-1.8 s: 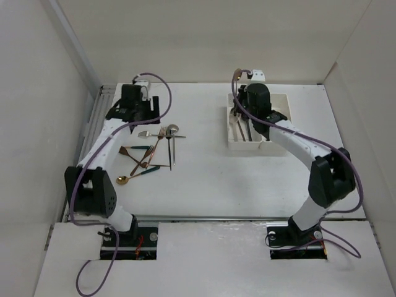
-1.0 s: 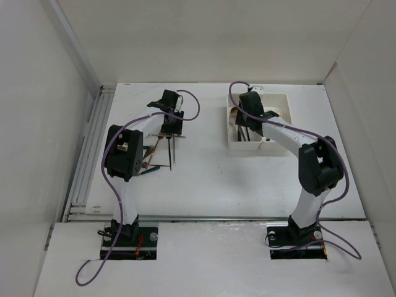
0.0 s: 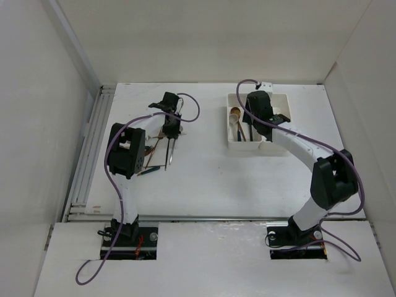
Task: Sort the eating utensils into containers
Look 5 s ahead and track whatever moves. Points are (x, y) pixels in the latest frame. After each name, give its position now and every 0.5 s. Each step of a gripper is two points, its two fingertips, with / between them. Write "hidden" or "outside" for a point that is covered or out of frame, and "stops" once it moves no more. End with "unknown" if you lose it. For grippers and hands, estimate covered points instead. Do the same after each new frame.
silver spoon: (175, 142) (182, 111) (185, 102) (198, 102) (228, 104) (249, 121) (247, 124) stops
brown wooden spoon: (129, 156) (128, 157) (128, 157) (128, 157) (128, 157) (128, 157) (128, 157) (128, 157) (127, 157) (126, 158) (131, 138)
robot's left gripper: (176, 137)/(178, 138) (183, 107)/(185, 107) (187, 101)/(189, 101) (185, 104)/(191, 103) (154, 108)/(171, 108) (141, 132)/(155, 130) (135, 137)/(151, 134) (120, 148)/(135, 143) (121, 163)/(133, 159) (126, 160)/(127, 159) (129, 144)/(131, 143)
robot's right gripper: (248, 114)/(256, 115) (213, 111)/(230, 109) (179, 125)/(191, 122) (180, 121)/(181, 121) (233, 99)/(234, 99) (248, 121)/(249, 121) (236, 116)/(247, 114) (182, 133)/(192, 124) (182, 148)/(192, 139) (186, 142)/(197, 132) (183, 141)/(194, 131)

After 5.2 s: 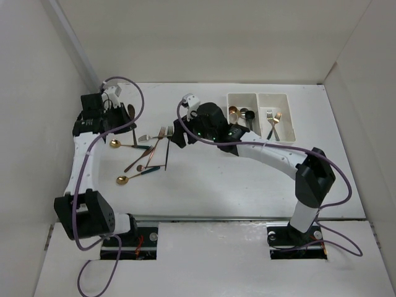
brown wooden spoon: (133, 123) (147, 112) (153, 111) (162, 110) (243, 87) (242, 118) (242, 123) stops
gold spoon with green handle: (129, 145) (129, 145) (129, 145) (129, 145) (129, 145) (129, 145) (129, 146) (127, 146) (123, 142) (130, 99) (147, 95)
robot's left gripper: (134, 125)/(136, 125) (152, 114)/(153, 114) (156, 115)/(158, 114) (149, 122)/(164, 118) (132, 141)/(147, 130) (134, 147)/(147, 137) (134, 153)/(144, 145) (134, 152)/(140, 147) (129, 149)/(131, 147) (134, 110)/(137, 109) (151, 108)/(153, 107)
robot's right gripper: (170, 139)/(182, 131) (146, 136)/(155, 129) (147, 135)/(153, 131) (154, 130)/(154, 130) (234, 100)/(235, 100) (239, 128)/(245, 128) (239, 120)/(248, 120) (239, 113)/(249, 113) (238, 110)/(249, 109) (181, 130)/(197, 118) (153, 123)/(164, 114)

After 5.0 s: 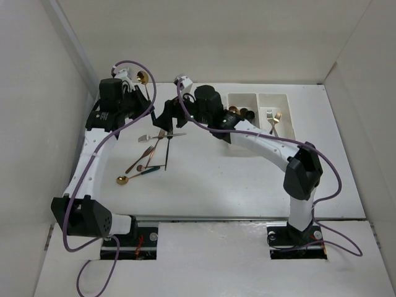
gold spoon with green handle: (147, 95) (148, 98) (154, 101) (206, 98) (243, 109) (242, 120) (240, 124) (240, 124) hidden (240, 124) (240, 124)
brown wooden fork: (140, 160) (140, 160) (140, 160) (140, 160) (140, 160) (137, 157) (136, 155) (136, 140) (144, 111) (154, 105) (161, 103)
robot's left gripper: (151, 108)/(153, 107) (153, 112)/(156, 111) (151, 113)/(157, 111) (140, 120)/(156, 118) (131, 154)/(141, 157) (130, 153)/(139, 157) (134, 154)/(137, 156) (137, 154)/(138, 155) (142, 106)/(143, 106) (155, 104)/(156, 104) (159, 105)/(160, 105)
robot's right gripper: (153, 123)/(164, 115) (150, 125)/(159, 120) (151, 122)/(152, 121) (206, 113)/(208, 113) (239, 128)/(241, 128) (236, 129)/(246, 131) (238, 121)/(248, 122) (238, 113)/(253, 113) (168, 122)/(184, 113) (150, 121)/(159, 116) (153, 121)/(153, 121)

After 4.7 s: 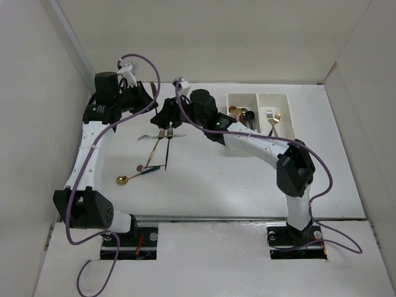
brown wooden fork: (155, 103) (166, 103) (259, 106) (279, 124) stops
silver fork: (160, 137) (160, 137) (160, 137) (160, 137) (160, 137) (161, 137) (152, 137) (154, 128) (162, 114) (163, 116) (196, 113)
black fork: (168, 147) (168, 147) (168, 147) (168, 147) (168, 147) (167, 148) (157, 155) stops
small copper spoon: (148, 167) (148, 167) (148, 167) (148, 167) (148, 167) (148, 167) (138, 172) stops
robot's left gripper: (156, 104)/(158, 104) (152, 107)/(168, 105) (145, 123)/(164, 116) (146, 135)/(165, 128) (149, 142)/(166, 134) (152, 136)/(156, 134) (149, 133)/(150, 132) (150, 119)/(151, 118) (158, 98)/(160, 98) (157, 102)/(158, 101) (144, 111)/(160, 109)
robot's right gripper: (151, 121)/(157, 117) (160, 118)/(161, 118) (268, 101)/(268, 101) (269, 131)/(278, 132) (271, 119)/(280, 119) (273, 114)/(282, 114) (275, 111)/(284, 111) (230, 115)/(249, 109) (161, 126)/(173, 117) (159, 125)/(159, 125) (211, 106)/(211, 106)

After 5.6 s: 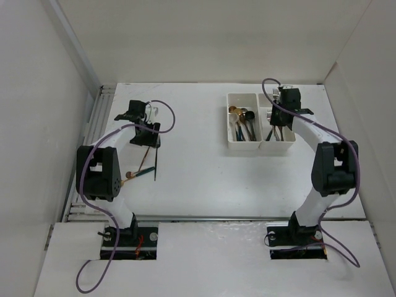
silver fork: (275, 111) (272, 126) (272, 125) hidden (272, 125) (272, 125) (272, 125) (272, 125) (272, 125) hidden (272, 125)
copper fork: (148, 149) (148, 149) (148, 137) (148, 110) (158, 97) (170, 97) (230, 101) (272, 119) (274, 124) stops
black fork: (157, 156) (157, 156) (157, 156) (157, 156) (157, 156) (157, 156) (157, 156) (157, 156) (159, 147) (167, 125) (176, 103)
small copper spoon: (138, 172) (138, 172) (139, 171) (139, 170) (139, 170) (139, 170) (139, 170) (139, 170) (137, 168) (132, 164) (131, 163)
gold spoon with green handle: (132, 178) (132, 178) (132, 178) (132, 178) (132, 178) (132, 178) (132, 178) (132, 178) (129, 178) (121, 181) (119, 181)
robot's left gripper: (143, 144)/(155, 146) (146, 148)/(153, 150) (149, 145)/(151, 146) (146, 99)/(148, 99) (158, 94)/(160, 94) (154, 99)/(169, 95) (141, 123)/(163, 122) (146, 148)/(162, 149) (156, 154)/(158, 155) (166, 136)/(168, 136) (177, 100)/(178, 100)
robot's right gripper: (272, 121)/(274, 121) (270, 122)/(278, 122) (275, 108)/(284, 108) (211, 107)/(230, 99) (153, 121)/(166, 113) (159, 113)/(159, 113) (250, 95)/(250, 95) (271, 128)/(272, 128) (269, 123)/(280, 124) (245, 105)/(267, 103) (173, 125)/(187, 120)

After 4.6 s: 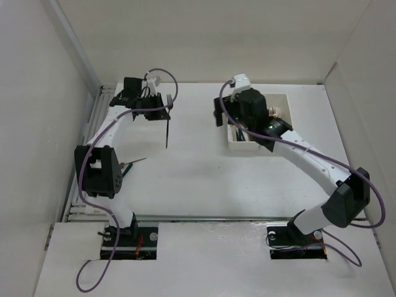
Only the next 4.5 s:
black fork: (168, 119) (177, 103) (182, 105) (237, 102) (278, 109) (272, 123) (271, 126) stops
small copper spoon: (131, 163) (131, 163) (131, 163) (131, 163) (131, 163) (130, 162) (129, 158) (131, 152) (142, 142) (146, 139)
robot's left gripper: (169, 118)/(170, 118) (177, 101)/(178, 101) (173, 107)/(182, 106) (154, 114)/(170, 111) (124, 141)/(140, 135) (131, 164)/(146, 158) (125, 164)/(140, 157) (128, 156)/(138, 153) (145, 142)/(148, 143) (146, 138)/(148, 138)
robot's right gripper: (216, 112)/(236, 105) (170, 126)/(182, 122) (174, 119)/(174, 119) (238, 100)/(238, 100) (276, 125)/(277, 125) (270, 127)/(280, 127) (268, 119)/(279, 120) (267, 117)/(277, 118) (267, 117)/(277, 118) (268, 114)/(279, 114)

